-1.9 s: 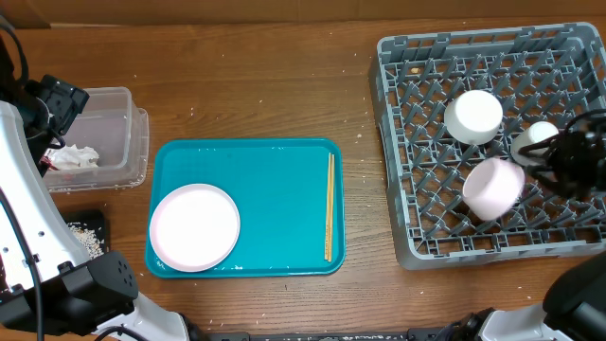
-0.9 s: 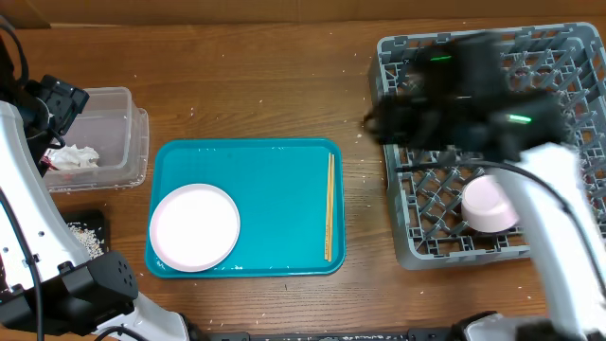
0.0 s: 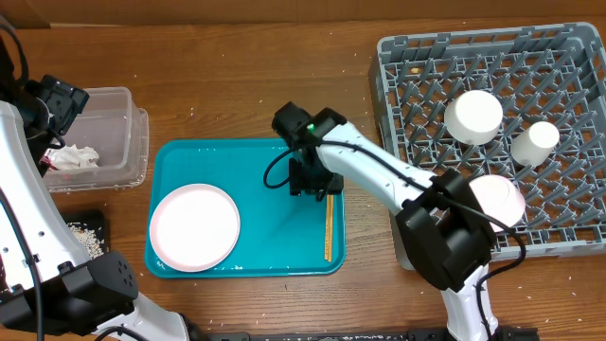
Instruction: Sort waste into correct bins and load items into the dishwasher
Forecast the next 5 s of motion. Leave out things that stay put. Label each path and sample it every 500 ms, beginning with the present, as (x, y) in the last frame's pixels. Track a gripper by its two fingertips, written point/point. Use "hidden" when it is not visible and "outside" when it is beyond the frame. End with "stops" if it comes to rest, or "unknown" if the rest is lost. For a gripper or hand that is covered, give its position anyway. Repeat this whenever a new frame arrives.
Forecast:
wooden chopstick: (328, 207) (327, 207) (322, 207) hidden hidden (427, 104) hidden hidden hidden hidden hidden
wooden chopstick: (331, 208) (334, 208) (333, 208) (332, 208) (332, 208) (332, 208) (332, 208) (331, 208) (326, 208) (326, 201) (367, 152)
robot's right gripper: (302, 191)/(325, 190) (305, 199)/(329, 198) (314, 202)/(324, 201) (325, 204)/(326, 204) (390, 116)/(390, 116) (407, 108)/(428, 107) (389, 121)/(411, 122) (297, 186)/(328, 182) (309, 208)/(337, 206) (323, 210)/(324, 210) (363, 139)/(363, 139)

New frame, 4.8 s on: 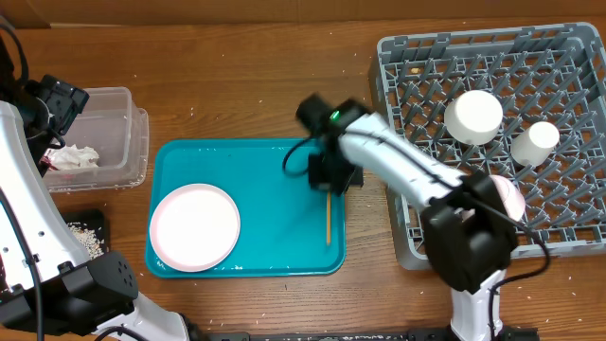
wooden chopstick: (329, 190) (425, 94) hidden hidden hidden hidden hidden hidden hidden hidden hidden
pink plate: (194, 227) (194, 227) (194, 227) (194, 227) (194, 227) (196, 227) (241, 217) (322, 147) (395, 92) (442, 75) (457, 77)
robot's right gripper: (331, 188)/(331, 188) (425, 99)/(425, 99) (403, 112)/(437, 113) (318, 120)/(348, 120) (238, 215)/(268, 207) (235, 239)/(260, 231) (289, 219)/(290, 219) (352, 173)/(352, 173) (514, 63)/(514, 63) (503, 79)/(503, 79) (497, 88)/(497, 88)

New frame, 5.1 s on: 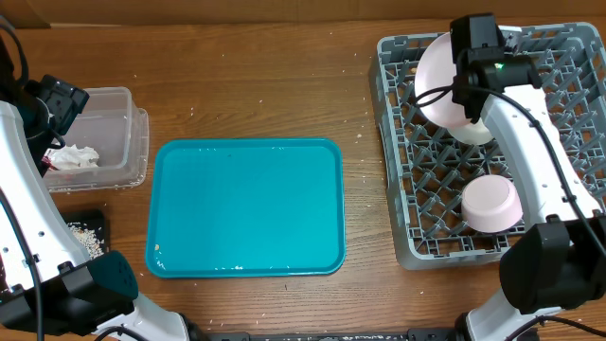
pink plate: (455, 80) (456, 80) (466, 74) (465, 76) (462, 76) (450, 84) (444, 84) (439, 84) stops
robot's right gripper: (496, 90)/(496, 90) (447, 96)/(490, 100) (445, 55)/(469, 61) (445, 77)/(445, 77) (428, 84)/(428, 84) (422, 93)/(422, 93) (422, 107)/(422, 107) (416, 85)/(434, 91) (468, 99)/(530, 124) (442, 206)/(497, 230) (437, 205)/(491, 227)

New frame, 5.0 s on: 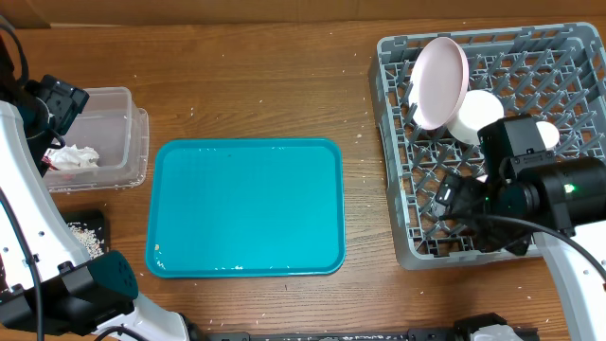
robot's left gripper: (49, 163)/(79, 112) (49, 164)/(79, 112) (49, 163)/(78, 112) (49, 163)/(78, 112) (49, 164)/(78, 112) (49, 164)/(78, 112) (97, 150)/(135, 106) (209, 127)/(259, 118) (225, 107)/(271, 111) (211, 152)/(257, 171) (205, 180)/(252, 197)
robot's right gripper: (437, 205)/(491, 227) (438, 173)/(490, 176) (439, 193)/(490, 186) (431, 194)/(479, 185) stops

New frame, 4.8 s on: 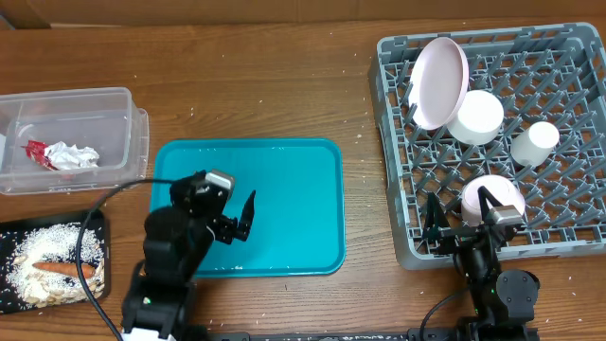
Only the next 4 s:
robot's left gripper: (206, 173)/(253, 192) (204, 194)/(250, 210) (174, 197)/(225, 205) (165, 197)/(217, 203) stops

